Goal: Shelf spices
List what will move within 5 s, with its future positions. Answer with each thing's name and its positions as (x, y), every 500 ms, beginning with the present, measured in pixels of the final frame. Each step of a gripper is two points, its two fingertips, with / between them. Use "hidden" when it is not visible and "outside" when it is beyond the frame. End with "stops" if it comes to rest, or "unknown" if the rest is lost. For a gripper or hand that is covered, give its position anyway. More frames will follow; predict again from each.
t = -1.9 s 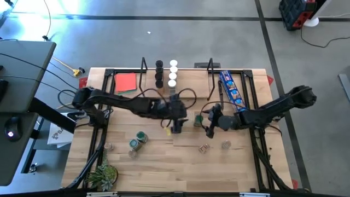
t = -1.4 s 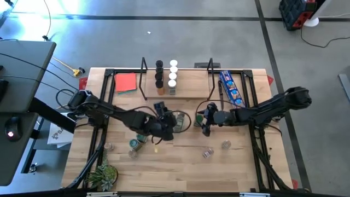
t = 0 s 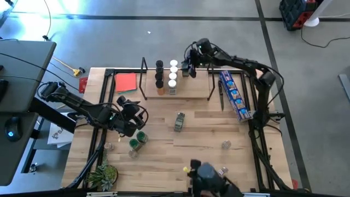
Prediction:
small clear glass shaker: (223, 172) hidden hidden hidden hidden hidden hidden (237, 170) (242, 169) (246, 169) hidden
robot's right gripper: (180, 70)/(181, 65) (182, 68)/(183, 63) (182, 68)/(183, 62) (191, 58)/(193, 51) (195, 52)/(197, 44) (195, 53)/(197, 45) (194, 53)/(197, 45) (199, 88)/(200, 79) (222, 130)/(226, 121) (235, 167)/(241, 161) (245, 169)/(253, 165)

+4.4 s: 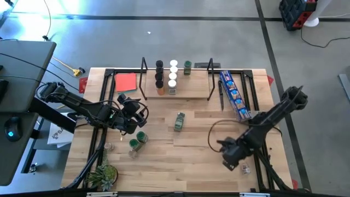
small clear glass shaker: (246, 169) hidden hidden hidden hidden hidden hidden hidden hidden (219, 131) (219, 131)
robot's left gripper: (141, 99)/(147, 106) (141, 99)/(147, 106) (142, 101)/(148, 108) (142, 102)/(148, 109) (142, 103)/(148, 110) (142, 104)/(148, 111) (142, 105)/(148, 112) (142, 105)/(148, 112) (142, 105)/(148, 112) (157, 117)/(161, 125) (169, 116)/(171, 120)
robot's right gripper: (232, 163)/(238, 157) (243, 168)/(251, 164) (245, 170)/(253, 166) (241, 170)/(246, 166) (224, 181)/(226, 176) (198, 146)/(198, 140) (210, 126)/(213, 121) (215, 126)/(218, 122) (216, 133)/(220, 125) (201, 126)/(206, 117) (186, 125)/(192, 120)

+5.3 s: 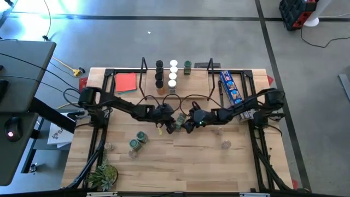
green-lidded spice jar: (180, 122) (180, 127) (179, 129) (179, 129) (179, 130) (180, 130) (180, 130) (180, 130) (180, 129) (182, 121) (185, 95)
robot's left gripper: (174, 120)/(175, 122) (177, 123)/(178, 124) (178, 125)/(178, 126) (173, 129)/(173, 129) (170, 129)/(170, 130) (175, 127)/(176, 127) (174, 130)/(174, 131) (174, 130)/(174, 131) (174, 130)/(174, 131) (171, 129)/(171, 130) (163, 122)/(163, 123)
robot's right gripper: (181, 125)/(186, 121) (180, 131)/(183, 125) (181, 131)/(183, 124) (180, 135)/(182, 127) (187, 133)/(187, 125) (185, 138)/(184, 130) (185, 135)/(186, 126) (180, 134)/(181, 124) (177, 131)/(179, 123) (179, 129)/(180, 122) (184, 92)/(186, 85)

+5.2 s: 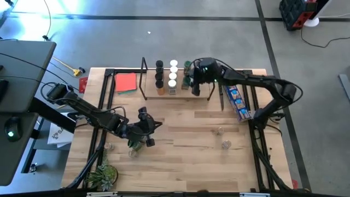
green-lidded spice jar: (186, 83) (187, 76) (187, 79) (187, 80) (186, 80) (186, 80) (187, 79) (187, 77) stops
robot's right gripper: (184, 84)/(184, 78) (184, 78)/(185, 71) (184, 81)/(185, 72) (185, 79)/(186, 69) (192, 94)/(192, 85) (182, 93)/(183, 90) (184, 87)/(185, 85) (185, 83)/(186, 81) (184, 84)/(185, 83) (186, 80)/(187, 79) (185, 84)/(185, 82)

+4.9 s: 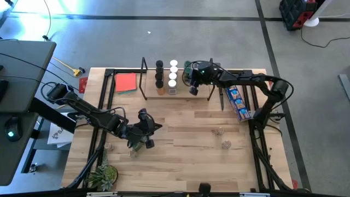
green-lidded spice jar: (142, 137) (142, 137) (143, 138) (157, 138) (169, 139) (171, 139) (171, 134) (171, 126) (175, 124) stops
robot's left gripper: (162, 125)/(162, 126) (139, 133)/(139, 133) (137, 136)/(137, 137) (156, 138)/(156, 138) (162, 141)/(162, 142) (167, 142)/(167, 143) (168, 138)/(168, 139) (170, 129)/(170, 130) (170, 130)/(170, 131) (169, 127)/(169, 127) (169, 127)/(169, 127)
robot's right gripper: (186, 80)/(186, 79) (178, 113)/(179, 112) (168, 135)/(168, 133) (171, 137)/(170, 133) (178, 142)/(177, 133) (175, 142)/(175, 134) (179, 136)/(179, 128) (175, 134)/(175, 126) (181, 136)/(181, 128) (185, 128)/(185, 120) (180, 123)/(181, 114)

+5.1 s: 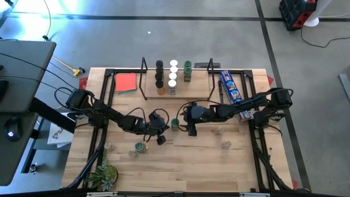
green-lidded spice jar: (175, 124) (175, 124) (175, 123) (177, 120) (181, 112) (185, 103) (187, 96) (187, 88) stops
robot's right gripper: (180, 125)/(180, 115) (178, 125)/(178, 114) (173, 126)/(174, 116) (174, 125)/(174, 118) (173, 123)/(173, 117) (176, 118)/(176, 112) (186, 92)/(188, 85) (185, 87)/(187, 82) (185, 87)/(187, 79) (187, 91)/(189, 81) (184, 95)/(184, 94)

